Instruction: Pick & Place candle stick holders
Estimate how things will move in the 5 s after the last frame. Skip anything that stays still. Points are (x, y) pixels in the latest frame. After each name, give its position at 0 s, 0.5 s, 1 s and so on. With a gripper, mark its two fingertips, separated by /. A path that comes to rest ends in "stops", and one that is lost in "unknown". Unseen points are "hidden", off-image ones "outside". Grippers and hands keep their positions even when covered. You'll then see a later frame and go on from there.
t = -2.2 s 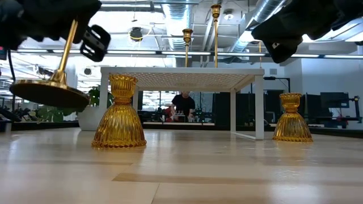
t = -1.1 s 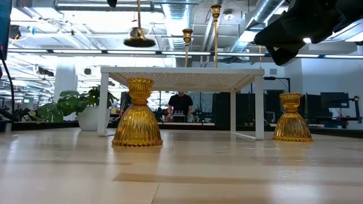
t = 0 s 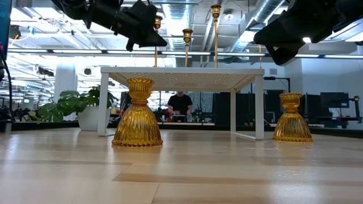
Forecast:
robot's left gripper: (162, 42)/(162, 41) (162, 44)/(162, 44) (163, 44)/(163, 44) (163, 44)/(163, 44) (163, 44)/(165, 42) (156, 43)/(160, 39) (149, 30)/(150, 25) (137, 26)/(136, 19) outside (105, 2)/(105, 2) outside
robot's right gripper: (255, 39)/(255, 39) (255, 39)/(255, 39) (255, 39)/(255, 39) (256, 42)/(256, 42) (256, 44)/(256, 44) (260, 43)/(260, 43) (263, 43)/(263, 43) (287, 32)/(287, 32) (290, 32)/(290, 32) (298, 56)/(298, 56) (299, 49)/(299, 49)

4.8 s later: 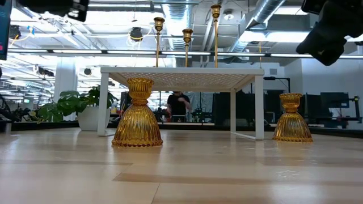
ribbed amber glass candle holder: (292, 118) (292, 118) (292, 118) (292, 118) (292, 118) (292, 118) (292, 118) (298, 109) (280, 71) (239, 48) (211, 50)
robot's left gripper: (71, 0)/(71, 0) (58, 1)/(58, 1) (66, 22)/(66, 22) (78, 30)/(78, 30) (78, 30)/(78, 30) (78, 30)/(78, 30) (78, 32)/(78, 32) (79, 44)/(78, 44) stops
robot's right gripper: (299, 51)/(299, 51) (296, 52)/(296, 52) (296, 74)/(296, 74) (293, 81)/(293, 82) (293, 102)/(288, 101) (291, 85)/(286, 86) (291, 103)/(288, 102) (294, 102)/(293, 102) (289, 52)/(288, 53) (242, 26)/(242, 26) (208, 37)/(208, 37)

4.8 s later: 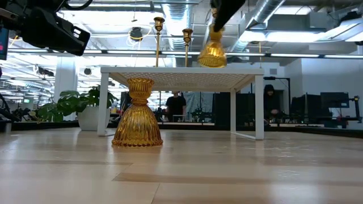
ribbed amber glass candle holder: (213, 47) (208, 54) stops
robot's left gripper: (79, 44)/(79, 44) (80, 43)/(79, 43) (80, 43)/(79, 43) (80, 43)/(79, 43) (80, 43)/(79, 43) (72, 37)/(71, 37) (73, 34)/(72, 34) (81, 47)/(80, 47) (89, 46)/(89, 46) (77, 7)/(76, 7) outside
robot's right gripper: (217, 32)/(216, 32) (207, 45)/(207, 45) (206, 45)/(206, 45) (208, 42)/(206, 42) (221, 6)/(219, 8) outside outside (256, 23)/(256, 23) (275, 24)/(275, 24) (285, 48)/(285, 48) (285, 50)/(285, 50)

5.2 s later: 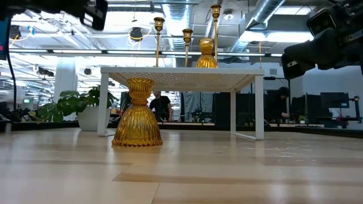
ribbed amber glass candle holder: (138, 113) (138, 113) (138, 113) (138, 113) (138, 113) (138, 113) (137, 113) (131, 113) (121, 112) stops
robot's left gripper: outside (117, 21)/(117, 21) (123, 35)/(121, 34) (137, 34)/(129, 33) (152, 44)/(142, 39) (158, 59)/(151, 57) (148, 80)/(142, 79) (140, 84)/(134, 80) (137, 18)/(129, 8) (135, 38)/(129, 31) (112, 70)/(99, 65)
robot's right gripper: (285, 50)/(285, 50) (286, 54)/(286, 54) (286, 60)/(286, 60) (284, 66)/(284, 66) (281, 68)/(281, 68) (281, 70)/(281, 70) (282, 72)/(282, 72) (282, 72)/(282, 72) (282, 72)/(282, 72) (282, 74)/(282, 74) (283, 76)/(283, 76)

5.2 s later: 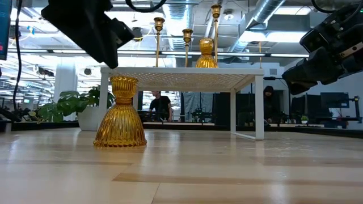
ribbed amber glass candle holder: (121, 112) (120, 112) (126, 113) (119, 104) (142, 72) (166, 40) (170, 44) (171, 54) stops
robot's left gripper: (115, 61)/(103, 56) (125, 78)/(115, 75) (131, 86)/(126, 85) (125, 66)/(124, 65) outside outside (164, 36)/(164, 36) (167, 39)/(167, 39) (171, 37)/(171, 37) (173, 34)/(173, 34) (173, 13)/(174, 13)
robot's right gripper: (283, 76)/(283, 76) (283, 76)/(283, 76) (283, 76)/(283, 76) (284, 78)/(284, 78) (285, 81)/(285, 81) (285, 83)/(285, 83) (287, 87)/(287, 87) (287, 87)/(287, 87) stops

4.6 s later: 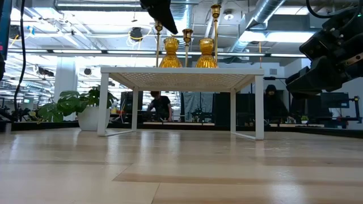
robot's left gripper: (173, 31)/(173, 32) (172, 5)/(172, 5) outside outside outside outside (74, 12)/(74, 12) (82, 37)/(82, 37) (84, 60)/(84, 60) stops
robot's right gripper: (287, 88)/(287, 88) (287, 90)/(287, 90) (285, 85)/(285, 85) (285, 82)/(285, 82) (285, 82)/(285, 82) (285, 83)/(285, 83) (285, 83)/(285, 83) (285, 84)/(285, 84) (285, 84)/(285, 84) (272, 56)/(272, 56) (278, 25)/(278, 25)

